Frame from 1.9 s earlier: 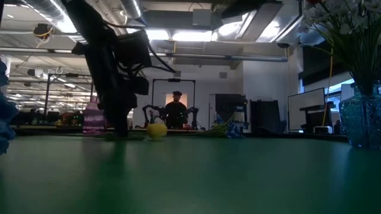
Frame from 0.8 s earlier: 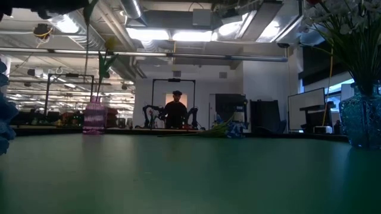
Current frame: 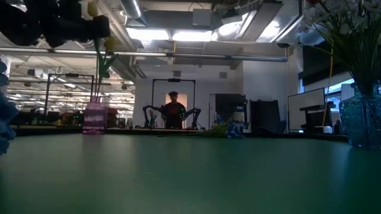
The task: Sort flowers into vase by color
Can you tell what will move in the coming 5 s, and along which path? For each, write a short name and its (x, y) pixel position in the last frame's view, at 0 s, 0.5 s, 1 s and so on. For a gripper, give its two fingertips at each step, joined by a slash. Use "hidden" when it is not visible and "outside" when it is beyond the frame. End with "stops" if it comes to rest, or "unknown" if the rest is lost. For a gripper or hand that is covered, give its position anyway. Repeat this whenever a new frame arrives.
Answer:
yellow tulip: (96, 40) (101, 44) (101, 34) (102, 35) (102, 56) (104, 65) (106, 68) (108, 70) stops
robot's left gripper: (98, 31)/(99, 31) (104, 34)/(104, 34) (102, 27)/(103, 27) (104, 26)/(104, 26) (102, 45)/(103, 45) (86, 56)/(94, 57) (88, 25)/(91, 18) (83, 7)/outside (82, 9)/(83, 1) (83, 7)/outside (98, 4)/outside

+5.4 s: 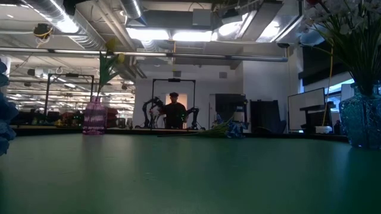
blue flower bunch: (4, 113) (4, 113) (4, 113) (4, 113) (4, 113) (8, 108) (43, 67) (77, 26) hidden (97, 9) (97, 16)
robot's left gripper: outside (107, 6)/outside (88, 39)/(84, 28) (12, 36)/outside outside outside outside (35, 61)/(34, 60) outside outside outside

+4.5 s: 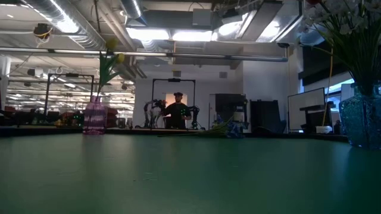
yellow tulip: (109, 71) (109, 71) (108, 71) (105, 71) (104, 71) stops
blue flower bunch: (97, 9) (97, 16) (100, 28) (104, 43) (103, 53) (99, 58) (96, 63) stops
pink ribbed glass vase: (95, 117) (95, 117) (95, 117) (93, 117) (90, 117) (87, 117) stops
robot's left gripper: outside outside (106, 31)/(106, 31) (107, 40)/(108, 40) (105, 65)/(107, 65) (85, 61)/(93, 63) (56, 57)/(64, 53) outside outside outside outside

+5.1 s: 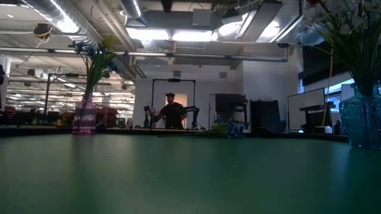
robot's left gripper: outside (220, 35)/(224, 26) (201, 86)/(208, 81) (196, 109)/(205, 108) (183, 127)/(192, 127) (185, 134)/(191, 133) (177, 138)/(177, 138) (182, 115)/(184, 115) (182, 125)/(191, 125) (187, 135)/(188, 135) (181, 104)/(181, 104)

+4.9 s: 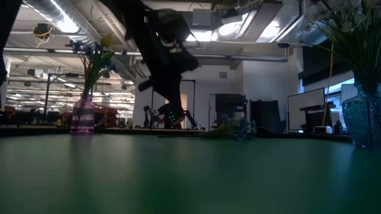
blue flower bunch: (226, 131) (226, 131) (226, 131) (226, 131) (226, 131) (224, 131) (211, 131) (193, 130) (186, 132) (169, 114) (138, 68)
robot's left gripper: (181, 108)/(181, 108) (183, 104)/(187, 102) (206, 119)/(214, 117) (202, 139)/(204, 139) (188, 99)/(189, 99) (196, 134)/(204, 132) (190, 142)/(191, 142) (148, 125)/(149, 125) (162, 128)/(173, 126) (176, 149)/(185, 149) (194, 63)/(194, 63)

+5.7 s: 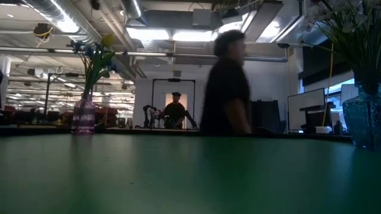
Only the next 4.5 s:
yellow tulip: (99, 71) (99, 71) (99, 71) (99, 71) (100, 71) (103, 70) (106, 70) (108, 69) (110, 69) (113, 70)
blue flower bunch: (94, 63) (94, 63) (94, 63) (94, 63) (95, 63) (97, 63) (100, 63) (102, 63) (105, 63) (108, 64)
blue flower bunch: (95, 4) hidden (84, 18) (86, 30) (89, 34) (89, 38) (89, 42) (89, 46) (93, 51) (98, 55)
pink ribbed glass vase: (83, 116) (83, 116) (83, 116) (83, 116) (84, 116) (85, 116) (87, 116) (89, 116) (91, 116) (94, 116)
robot's left gripper: outside outside (87, 25)/(87, 25) (90, 31)/(90, 31) (95, 33)/(96, 33) (97, 43)/(98, 43) (94, 47)/(95, 47) (90, 48)/(90, 48) (93, 59)/(94, 58) (103, 68)/(107, 66)

